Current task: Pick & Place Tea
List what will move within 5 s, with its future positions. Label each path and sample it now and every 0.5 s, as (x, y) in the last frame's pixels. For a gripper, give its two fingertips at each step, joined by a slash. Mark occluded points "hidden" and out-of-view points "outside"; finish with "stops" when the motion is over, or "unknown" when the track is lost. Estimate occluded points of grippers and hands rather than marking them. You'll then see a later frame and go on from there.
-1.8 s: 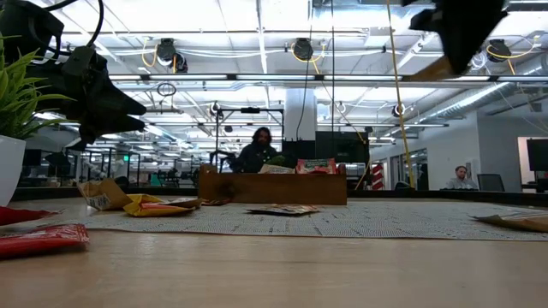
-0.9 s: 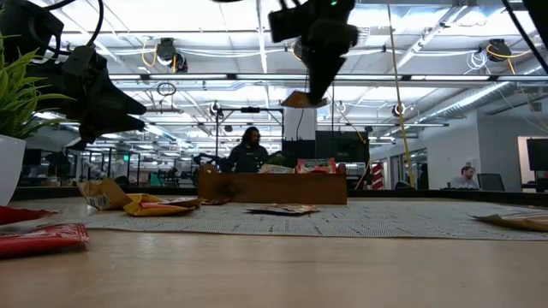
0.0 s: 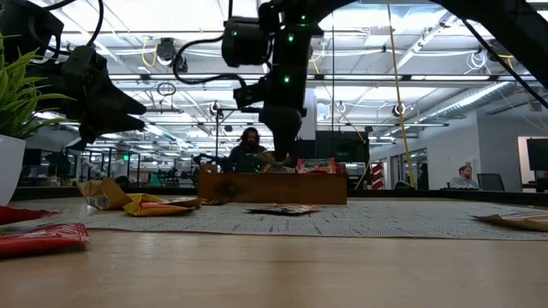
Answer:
beige tea packet: (274, 158) (271, 160) (261, 165) (264, 163) stops
robot's right gripper: (281, 155)/(281, 155) (276, 157)/(276, 157) (276, 161)/(277, 159) (282, 166)/(284, 161) (289, 135)/(293, 132) (312, 80)/(313, 87) (356, 43)/(349, 57) (404, 15)/(389, 37) outside/(430, 20) (484, 53)/(455, 72) (501, 125)/(473, 136)

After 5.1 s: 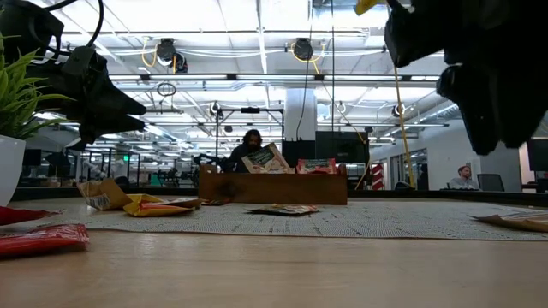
beige tea packet: (521, 222) (521, 222) (524, 217) (530, 208) (498, 126) (453, 65) (407, 3) (338, 36) (297, 83) (284, 122) (277, 155)
robot's right gripper: (508, 139)/(480, 146) outside/(524, 197) outside outside (536, 91)/(534, 92) outside outside (346, 39)/(346, 40) (292, 86)/(292, 86) (279, 120)/(279, 120) (279, 149)/(279, 149)

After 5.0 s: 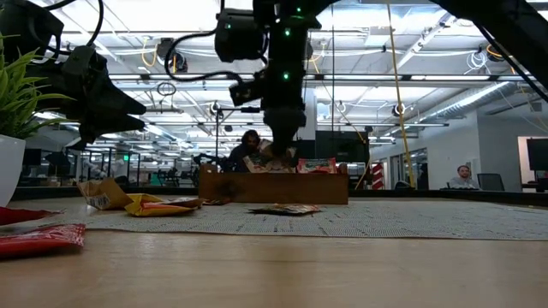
beige tea packet: (277, 155) (271, 162) (273, 164) (275, 166) stops
robot's right gripper: (279, 149)/(279, 149) (271, 158)/(271, 157) (280, 169)/(280, 167) (283, 176)/(283, 167) (278, 137)/(279, 130) (304, 84)/(306, 86) (354, 39)/(353, 53) outside/(394, 9) outside outside outside

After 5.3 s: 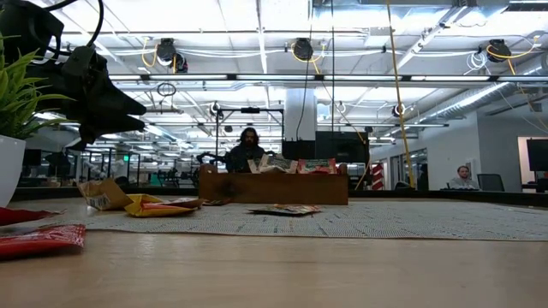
yellow tea packet: hidden hidden hidden hidden (539, 28) hidden (442, 3) (368, 1) hidden hidden hidden
robot's left gripper: (148, 125)/(149, 111) (148, 125)/(149, 111) (148, 125)/(149, 111) (148, 125)/(149, 111) (148, 125)/(149, 111) (148, 125)/(149, 111) (148, 124)/(149, 110) (152, 112)/(152, 96) (155, 86)/(153, 66) (158, 21)/outside outside
robot's right gripper: outside outside outside outside outside outside outside (383, 0)/(382, 4) outside outside outside

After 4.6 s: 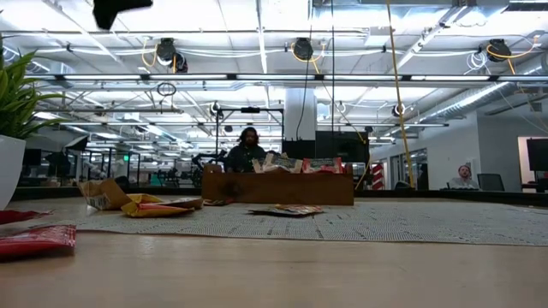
robot's left gripper: (161, 2)/outside outside outside outside outside outside outside outside outside stops
robot's right gripper: outside outside outside outside outside outside outside (423, 5)/(422, 24) (428, 48)/(425, 67) (421, 79)/(423, 95) (421, 85)/(427, 99)

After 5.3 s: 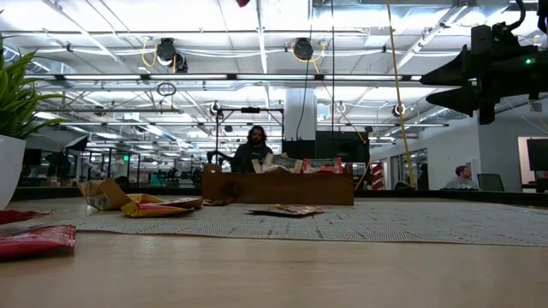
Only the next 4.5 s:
yellow tea packet: (242, 1) (235, 51) (232, 104) (236, 133) (241, 157) (247, 164) (247, 169) (245, 173) stops
robot's left gripper: outside (242, 43)/(242, 43) (240, 97)/(240, 97) (242, 133)/(242, 133) (247, 149)/(247, 149) (249, 160)/(249, 160) (250, 160)/(250, 159) (242, 146)/(244, 143) (233, 80)/(239, 71) (217, 54)/(223, 43)

